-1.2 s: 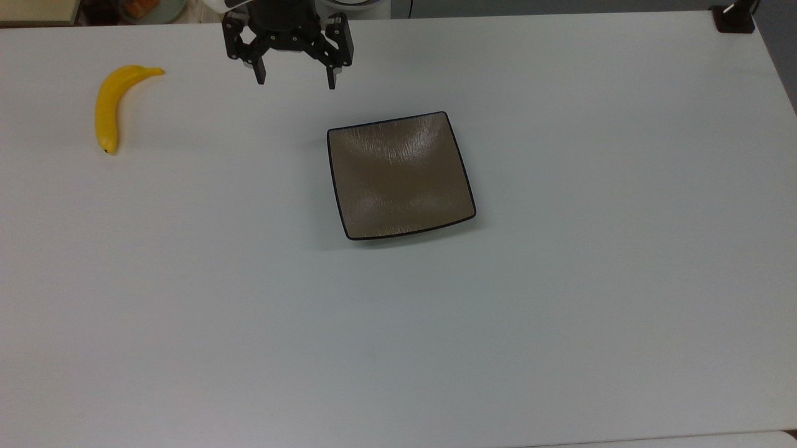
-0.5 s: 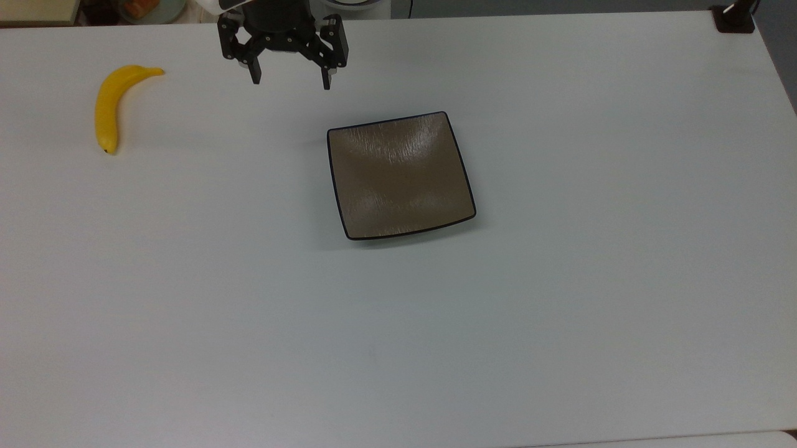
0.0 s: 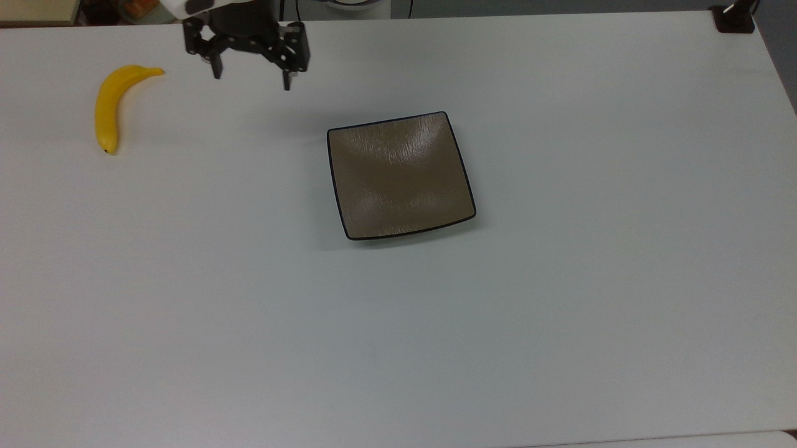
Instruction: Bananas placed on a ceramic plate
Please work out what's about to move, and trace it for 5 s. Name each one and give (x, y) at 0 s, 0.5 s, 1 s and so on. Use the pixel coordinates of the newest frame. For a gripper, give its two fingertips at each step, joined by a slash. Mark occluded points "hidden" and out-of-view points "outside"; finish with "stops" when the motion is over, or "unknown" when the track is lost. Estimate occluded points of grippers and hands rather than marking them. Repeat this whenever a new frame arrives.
yellow banana: (115, 102) (115, 102) (115, 102) (115, 102) (115, 102) (117, 102) (129, 100) (134, 97) (166, 103) (265, 136) (344, 164)
gripper: (222, 76)/(285, 85) (133, 48)/(194, 63) (83, 32)/(138, 49) (92, 57)/(143, 73) (94, 70)/(140, 86) (108, 79)/(145, 91) (120, 86)/(137, 90) (125, 82)/(142, 86) (162, 93)/(180, 96) (257, 123)/(277, 127) (335, 149)/(356, 152)

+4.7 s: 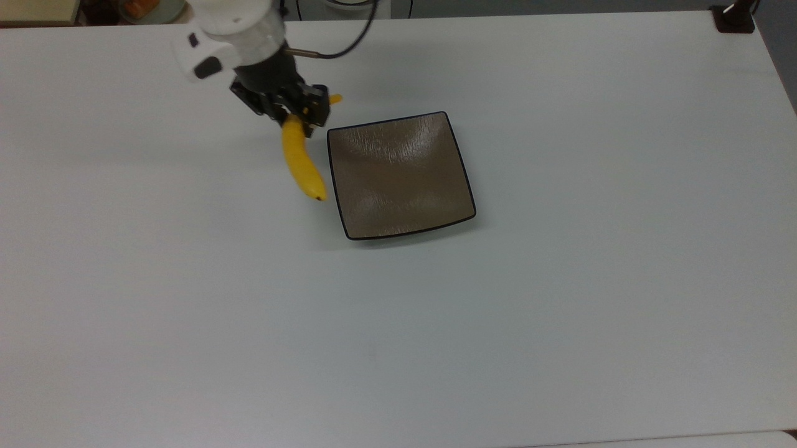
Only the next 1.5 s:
yellow banana: (300, 146) (365, 173) (391, 186) (390, 187)
gripper: (289, 131)/(309, 134) (356, 156)/(377, 159) (363, 157)/(403, 159) (344, 142)/(403, 146)

